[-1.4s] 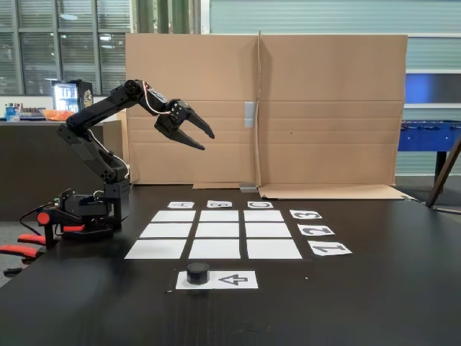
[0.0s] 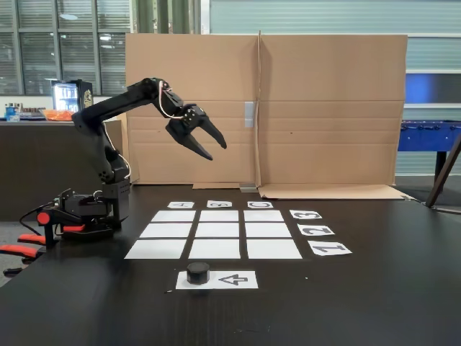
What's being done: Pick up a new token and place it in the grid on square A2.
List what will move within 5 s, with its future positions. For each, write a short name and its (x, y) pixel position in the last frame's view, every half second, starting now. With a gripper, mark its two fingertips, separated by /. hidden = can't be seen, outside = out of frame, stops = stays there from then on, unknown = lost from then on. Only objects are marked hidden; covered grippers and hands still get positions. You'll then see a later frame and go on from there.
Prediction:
black robot gripper: (212, 159)/(225, 148) (207, 181)/(223, 173) (201, 203)/(220, 199) (194, 224)/(215, 223) (179, 238)/(202, 239) (180, 248)/(205, 250) (180, 257)/(205, 259) (180, 261)/(207, 264) (184, 265)/(212, 267) (186, 268)/(215, 272) (187, 272)/(215, 277)

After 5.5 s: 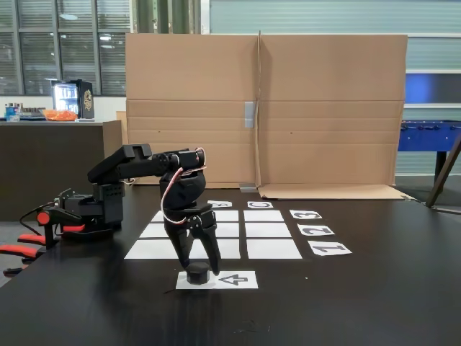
black cylindrical token: (198, 273) (198, 273) (195, 272) (193, 265) (209, 229) (214, 199) (197, 186) (179, 189) (170, 200) (166, 211) (164, 217)
black robot gripper: (187, 271)/(217, 275) (187, 271)/(212, 275) (187, 271)/(207, 275) (185, 263)/(204, 266) (200, 228)/(220, 229) (205, 200)/(224, 199) (188, 188)/(206, 185) (170, 191)/(187, 186) (161, 203)/(177, 195) (157, 214)/(173, 207) (156, 220)/(172, 213)

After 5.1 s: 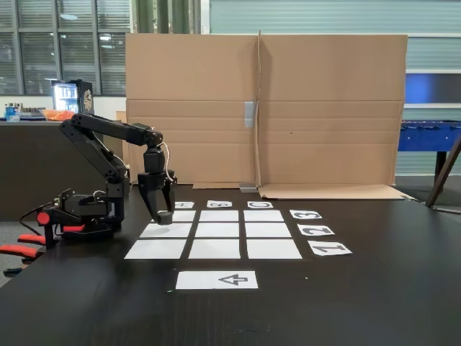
black robot gripper: (156, 221)/(171, 213) (156, 224)/(172, 216) (155, 226)/(171, 219) (155, 226)/(172, 219) (158, 219)/(178, 212) (174, 192)/(196, 180) (194, 157)/(214, 141) (197, 138)/(213, 118) (199, 120)/(211, 96) (180, 112)/(188, 84) (149, 119)/(154, 90)

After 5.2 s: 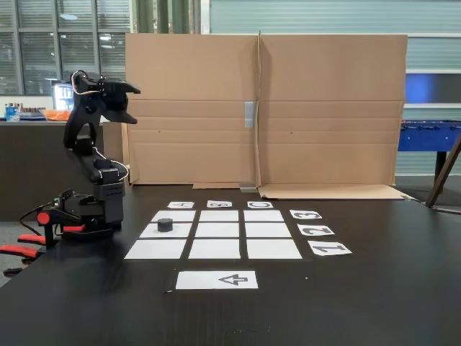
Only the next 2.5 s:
black robot gripper: (137, 122)/(140, 92) (135, 126)/(139, 96) (133, 130)/(137, 101) (131, 133)/(135, 104) stops

